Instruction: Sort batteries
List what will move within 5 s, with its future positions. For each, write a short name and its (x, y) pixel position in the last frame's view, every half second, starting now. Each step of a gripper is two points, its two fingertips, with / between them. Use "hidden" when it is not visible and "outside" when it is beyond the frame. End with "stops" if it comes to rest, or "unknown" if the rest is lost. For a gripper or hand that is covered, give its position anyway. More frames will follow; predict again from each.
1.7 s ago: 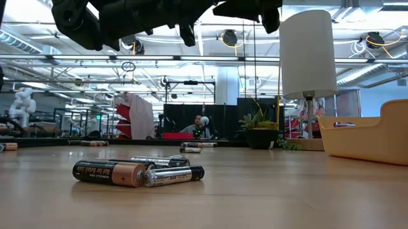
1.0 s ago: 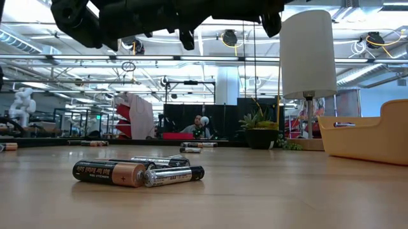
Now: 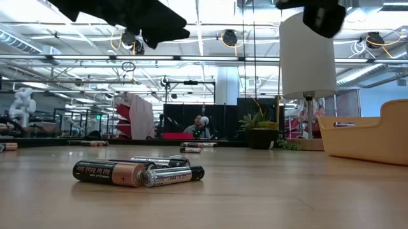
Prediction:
small black and copper battery: (191, 150) (191, 150) (191, 150) (191, 150) (191, 150) (191, 150) (191, 150) (191, 148) (192, 145) (203, 75) (219, 18)
robot's left gripper: (191, 37)/(187, 27) (189, 30)/(184, 20) (187, 30)/(181, 20) (185, 35)/(178, 25) (178, 50)/(171, 43) (187, 114)/(185, 117) (192, 143)/(190, 143) (188, 158)/(187, 159) (189, 154)/(188, 154) (208, 52)/(207, 50) (214, 26)/(212, 24)
robot's right gripper: outside/(281, 1) outside outside outside outside outside (325, 10)/(317, 17) (320, 25)/(314, 30) (294, 25)/(293, 29) (259, 27)/(265, 34) outside/(238, 20)

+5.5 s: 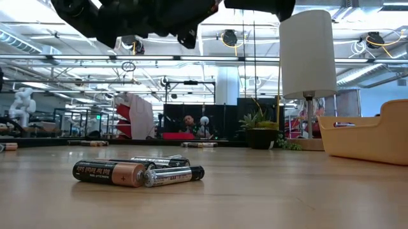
small black and copper battery: (218, 2) (217, 1) (225, 3) (232, 6) hidden hidden hidden hidden hidden hidden hidden
robot's left gripper: (216, 6)/(215, 4) (219, 2)/outside (220, 6)/(219, 4) (215, 17)/(207, 5) (188, 41)/(184, 34) (189, 28)/(184, 19) (183, 34)/(177, 24) (166, 39)/(156, 25) (168, 24)/(156, 2) (151, 66)/(135, 44) (97, 111)/(44, 97)
robot's right gripper: outside/(225, 3) outside outside outside (289, 6)/(289, 8) outside outside outside outside (212, 73)/(219, 81) (169, 79)/(170, 89)

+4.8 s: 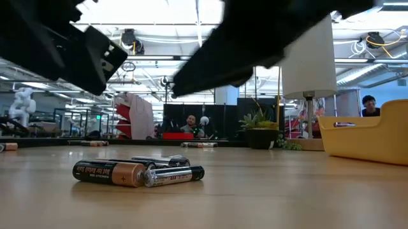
black and copper Duracell battery: (109, 173) (109, 173) (112, 172) (117, 171) (130, 71) hidden hidden hidden hidden hidden (312, 65)
black and copper Duracell battery: (126, 169) (126, 169) (134, 167) (146, 166) (151, 165) stops
silver and black battery: (161, 163) (161, 163) (168, 163) (180, 162) stops
silver battery with red mark: (173, 160) (173, 160) (180, 161) (192, 163) (203, 163) (211, 163) (209, 163) stops
slim silver battery: (152, 167) (152, 167) (157, 166) (165, 165) stops
robot's left gripper: (102, 93)/(59, 78) (93, 121)/(27, 107) (114, 169)/(66, 169) (105, 186)/(90, 189) (118, 89)/(109, 85) outside outside outside outside outside (162, 47)/(161, 43)
robot's right gripper: (176, 79)/(175, 88) (167, 80)/(169, 87) (165, 84)/(167, 89) (169, 89)/(170, 93) (213, 65)/(210, 69) outside outside outside outside outside (282, 35)/(283, 36)

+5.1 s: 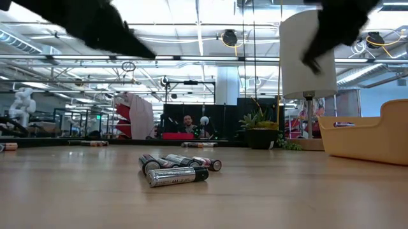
black and copper Duracell battery: (312, 65) (372, 108) hidden hidden hidden hidden hidden hidden hidden hidden hidden
black and copper Duracell battery: (150, 165) (150, 165) (150, 165) (150, 165) (150, 165) (150, 165) (150, 165) (147, 165) (140, 166) (138, 167) (141, 147)
robot's left gripper: (156, 61)/(155, 61) (160, 81)/(161, 87) (164, 88)/(163, 91) (167, 87)/(164, 87) (176, 89)/(159, 85) (159, 112)/(126, 104) (146, 106)/(106, 104) (152, 150)/(101, 158) (148, 168)/(99, 175) (132, 172)/(107, 175) (129, 164)/(117, 165)
robot's right gripper: (305, 64)/(306, 64) (367, 116)/(367, 116) (370, 122)/(371, 120) (367, 115)/(369, 112) (232, 55)/(237, 66) (195, 102)/(200, 109) (208, 92)/(213, 97) (218, 94)/(223, 96) (219, 95)/(224, 98) (226, 85)/(231, 89) (244, 32)/(251, 41)

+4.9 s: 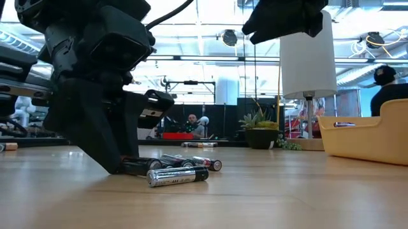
black and copper Duracell battery: (138, 167) (154, 66) (159, 10) hidden hidden hidden hidden (363, 89) hidden hidden hidden
robot's left gripper: (129, 170)/(116, 171) (142, 74)/(132, 71) (162, 17)/(156, 13) outside outside (185, 18)/(177, 9) (167, 45)/(163, 42) (166, 47)/(162, 44) (166, 47)/(162, 45) (165, 49)/(161, 47) (160, 43)/(149, 38)
robot's right gripper: (245, 32)/(252, 41) (234, 38)/(239, 49) outside outside outside outside (317, 77)/(318, 77) (372, 105)/(373, 105) (388, 121)/(390, 116) (374, 103)/(377, 100) (239, 30)/(243, 43)

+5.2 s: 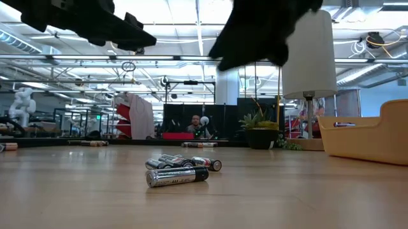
silver and black battery: (191, 145) (191, 145) (191, 145) (191, 145) (191, 145) (191, 145) (190, 145) (184, 145) (178, 144) (177, 145) (184, 145)
robot's left gripper: (156, 44)/(143, 38) (158, 71)/(152, 70) (161, 105)/(156, 107) (164, 115)/(158, 118) (179, 108)/(177, 109) (196, 128)/(193, 127) (199, 141)/(197, 141) (191, 150)/(189, 151) (189, 126)/(191, 125) (169, 146)/(172, 145) (172, 145)/(173, 145)
robot's right gripper: (211, 60)/(218, 71) (197, 99)/(207, 101) (197, 102)/(205, 100) (182, 103)/(190, 103) (199, 118)/(205, 115) (218, 116)/(223, 112) (227, 113)/(231, 109) (226, 112)/(231, 108) stops

